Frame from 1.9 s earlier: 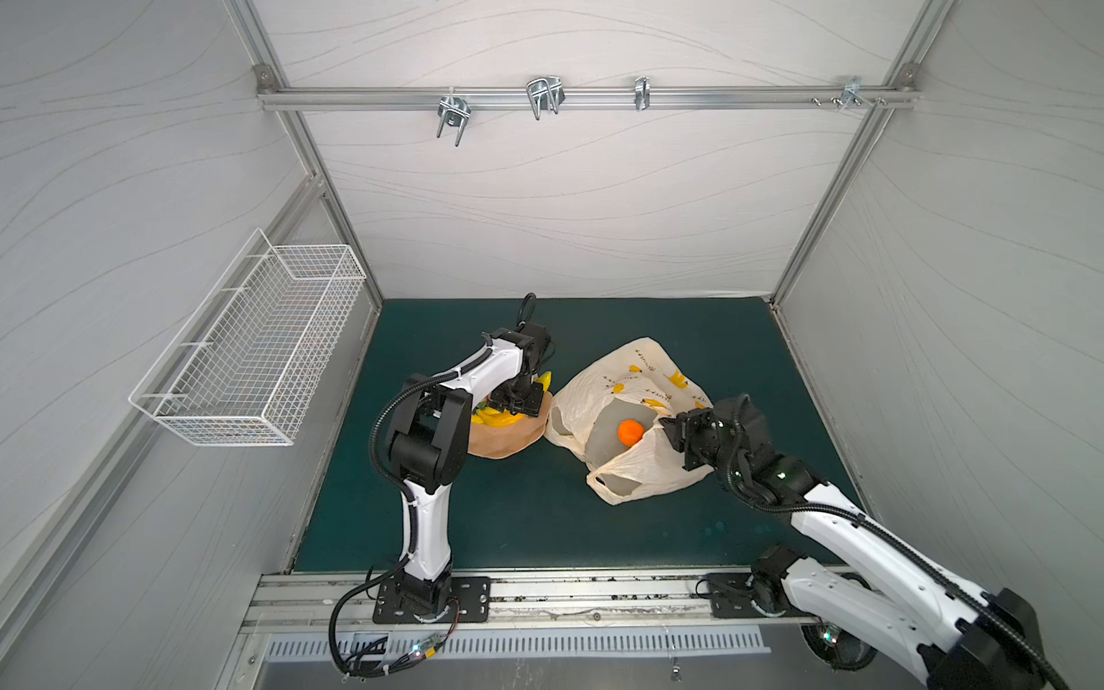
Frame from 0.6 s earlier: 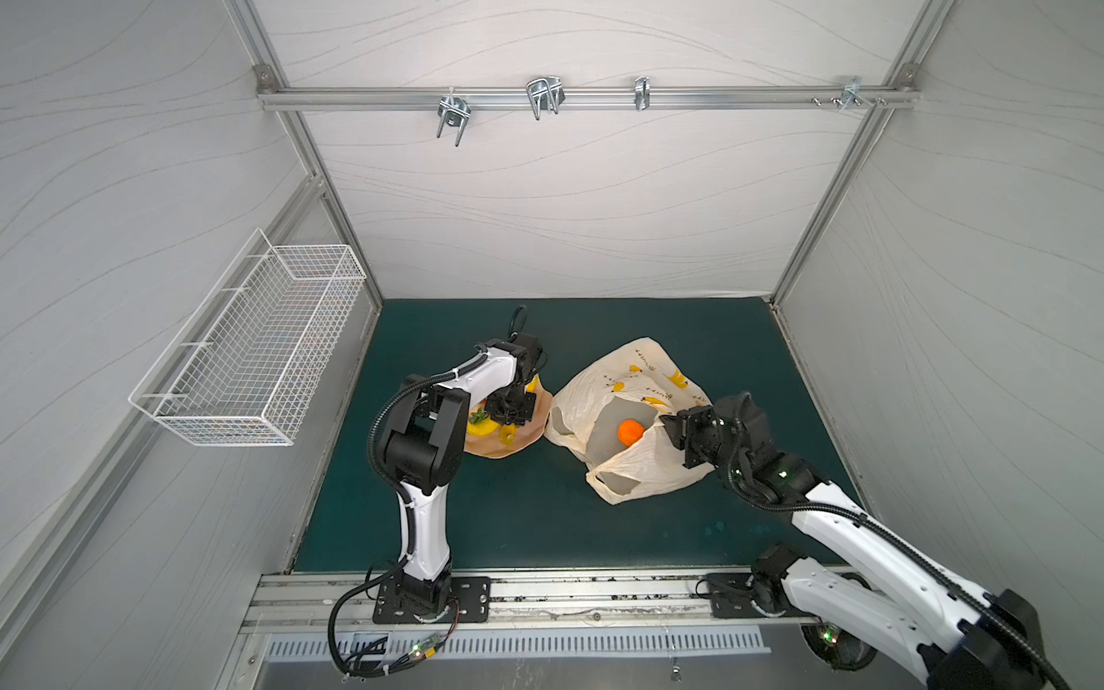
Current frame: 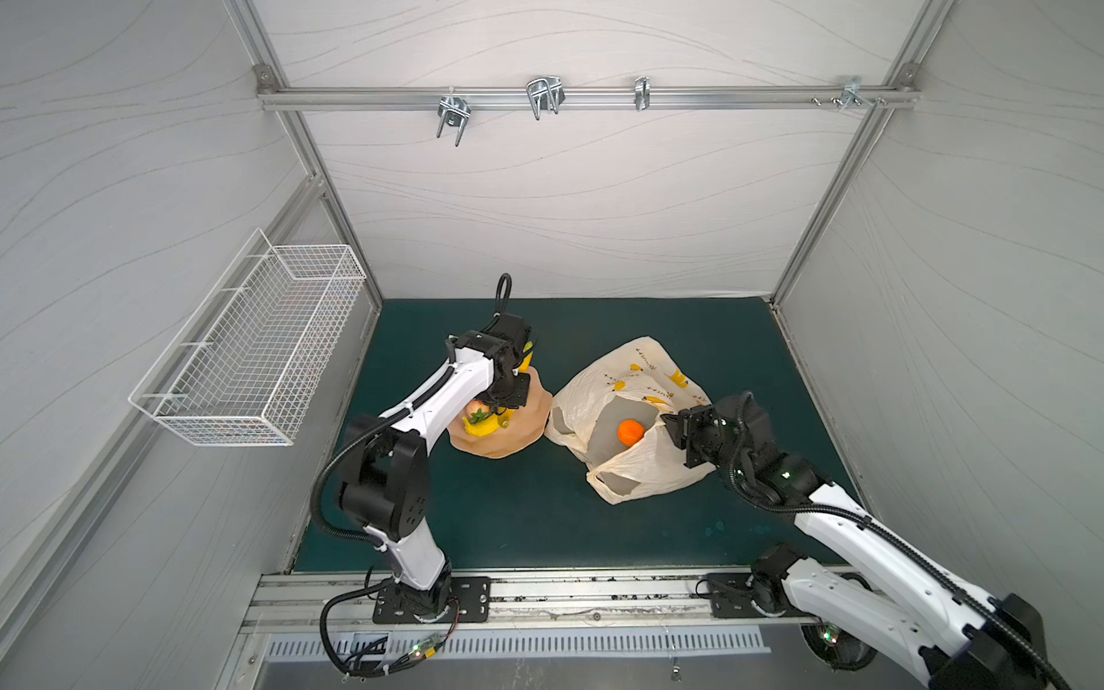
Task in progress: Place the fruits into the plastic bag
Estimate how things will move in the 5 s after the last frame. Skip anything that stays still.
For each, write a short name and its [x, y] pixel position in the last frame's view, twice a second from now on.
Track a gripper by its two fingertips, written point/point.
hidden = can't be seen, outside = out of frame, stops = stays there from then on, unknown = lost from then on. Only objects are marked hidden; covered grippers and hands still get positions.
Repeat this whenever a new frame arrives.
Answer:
yellow banana: [518, 383] [525, 398] [550, 442] [579, 458] [603, 454] [619, 447] [618, 426] [622, 419] hidden hidden hidden
beige plastic bag with banana print: [631, 421] [631, 421] [632, 421] [633, 421] [634, 422] [637, 425] [654, 427] [658, 434] stops
robot's left gripper: [504, 399]/[515, 401] [514, 406]/[525, 409] [543, 455]/[552, 461] [561, 470]/[570, 477] [585, 475]/[593, 482] [604, 465]/[612, 471] [597, 426]/[606, 430] [605, 452]/[614, 455] [625, 447]/[634, 448] [652, 433]/[661, 433] [651, 431]/[676, 427]

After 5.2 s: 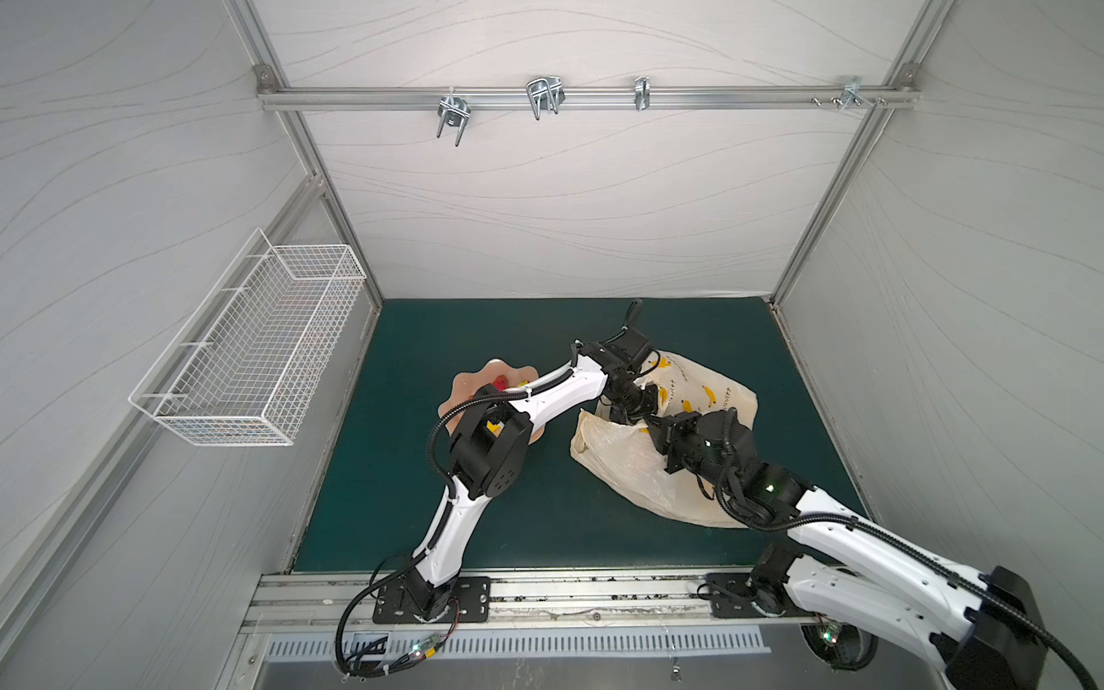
beige plastic bag with banana print: [666, 436] [664, 433] [659, 434] [654, 433] [649, 432] [644, 434] stops
robot's left gripper: [648, 429]/[676, 426] [639, 415]/[670, 414] [611, 414]/[642, 420] [588, 416]/[618, 424] [585, 405]/[615, 406] [577, 379]/[606, 369] [567, 371]/[593, 356] [544, 365]/[572, 352] [513, 373]/[544, 375] [503, 391]/[526, 396] [499, 403]/[520, 409]

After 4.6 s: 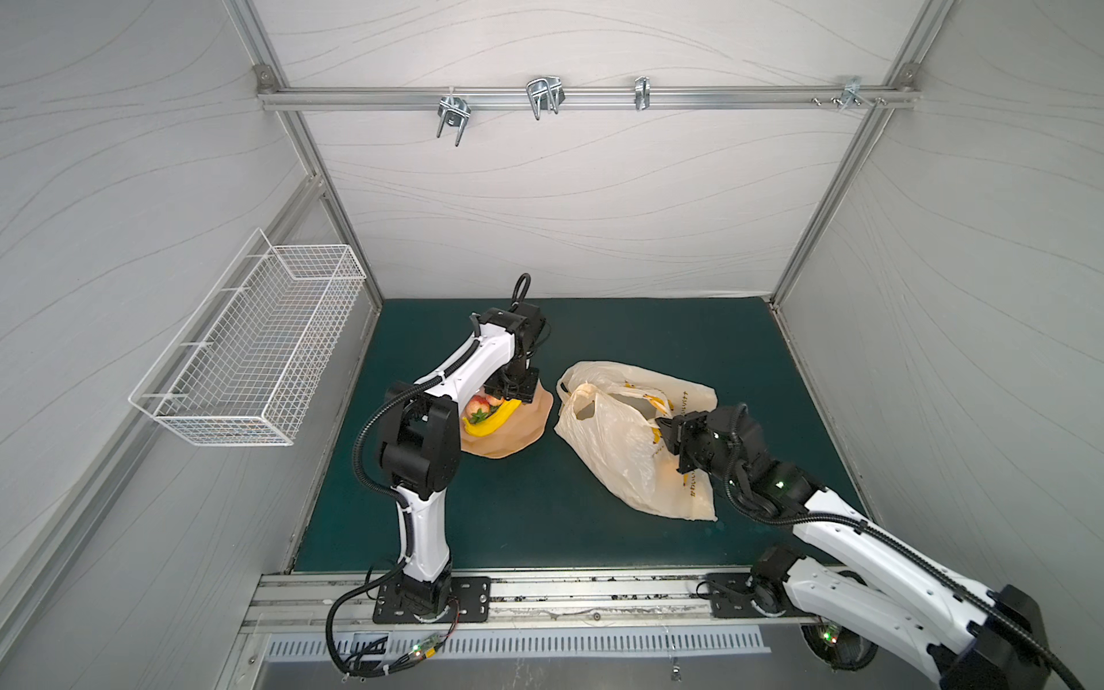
curved yellow banana: [502, 412] [502, 412] [502, 413] [500, 416] [499, 423] [499, 422] [502, 405] [515, 381] [536, 364] [578, 360] [581, 349]
robot's left gripper: [503, 395]/[525, 400] [498, 404]/[518, 410] [496, 408]/[517, 414] [494, 411]/[515, 416] [499, 420]/[510, 422] [500, 417]/[510, 419] [502, 394]/[513, 396] [516, 367]/[527, 367] [543, 358]/[554, 357] [585, 352]/[595, 351] [587, 337]/[598, 334]

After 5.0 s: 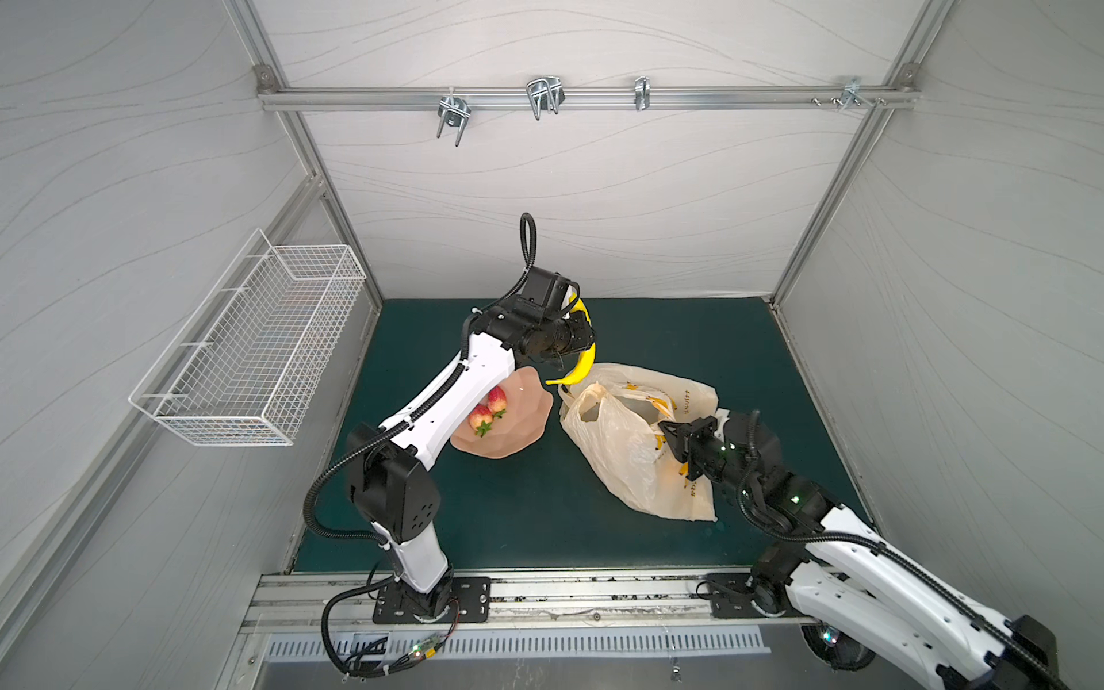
curved yellow banana: [581, 348] [570, 360] [558, 381] [557, 390] [574, 378] [588, 392] [592, 415] [606, 425] [624, 423] [634, 412] [638, 405]
robot's left gripper: [587, 338]/[597, 335] [576, 350]/[586, 348] [565, 371]/[576, 369] [555, 373]/[565, 373] [576, 365]/[587, 365] [593, 395]/[603, 396] [597, 413]/[607, 415] [611, 436]/[621, 439] [628, 443]/[636, 448] [648, 417]/[657, 420] [658, 413]/[668, 413]
robot's right gripper: [661, 424]/[661, 424] [653, 377]/[653, 377] [650, 403]/[650, 403] [653, 416]/[653, 416] [652, 419]/[652, 419] [652, 419]/[652, 419] [651, 419]/[651, 419] [651, 415]/[651, 415] [649, 408]/[649, 408] [644, 412]/[644, 412] [647, 401]/[647, 401]

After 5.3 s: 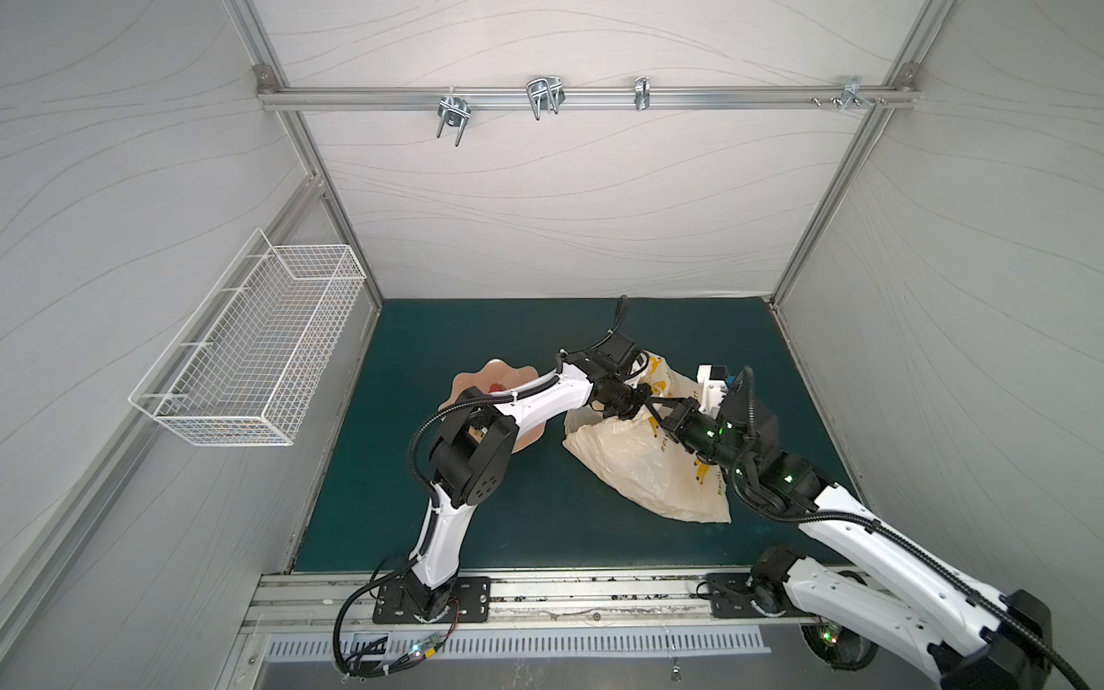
robot's left gripper: [648, 419]/[661, 417] [634, 412]/[661, 407] [612, 406]/[641, 403] [563, 402]/[594, 399] [531, 394]/[563, 391] [500, 391]/[532, 384] [478, 393]/[508, 384] [483, 402]/[507, 396] [485, 400]/[507, 395] stops

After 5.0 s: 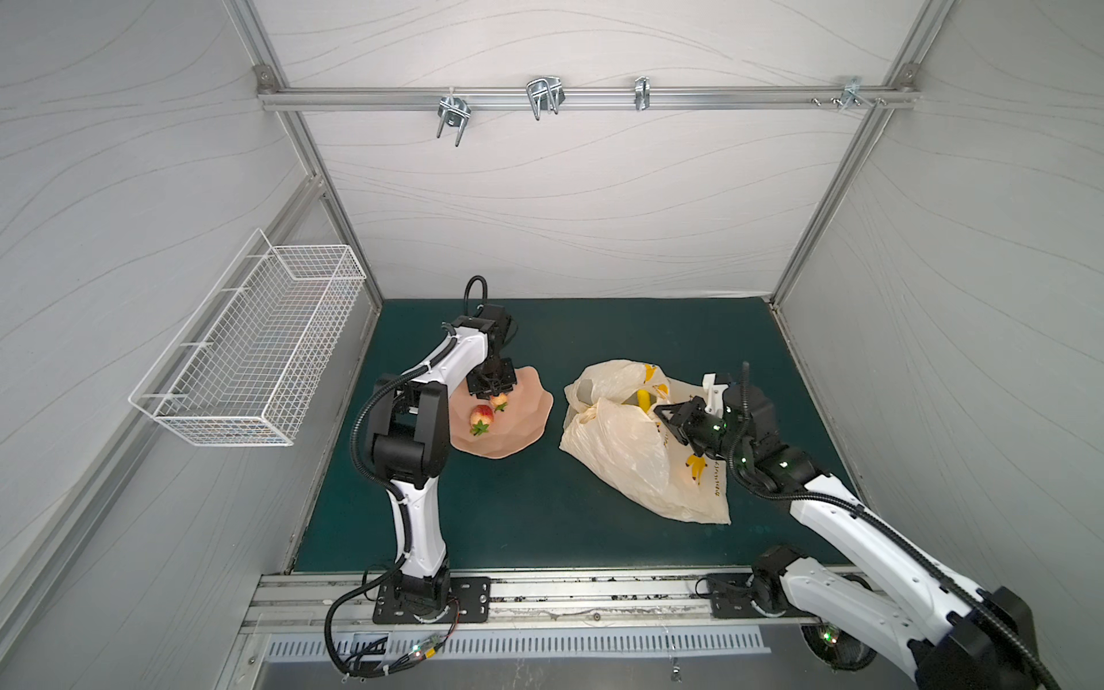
red strawberry: [499, 397] [521, 382] [548, 373] [572, 372] [584, 401] [599, 411] hidden hidden hidden hidden hidden
robot's left gripper: [491, 394]/[504, 391] [496, 368]/[509, 364] [532, 366]/[543, 361] [568, 372]/[578, 368] [583, 409]/[594, 406] [597, 419]/[608, 417] [625, 429]/[637, 428] [637, 437]/[649, 437] [626, 436]/[652, 438] [598, 408]/[626, 408] [544, 395]/[574, 392]

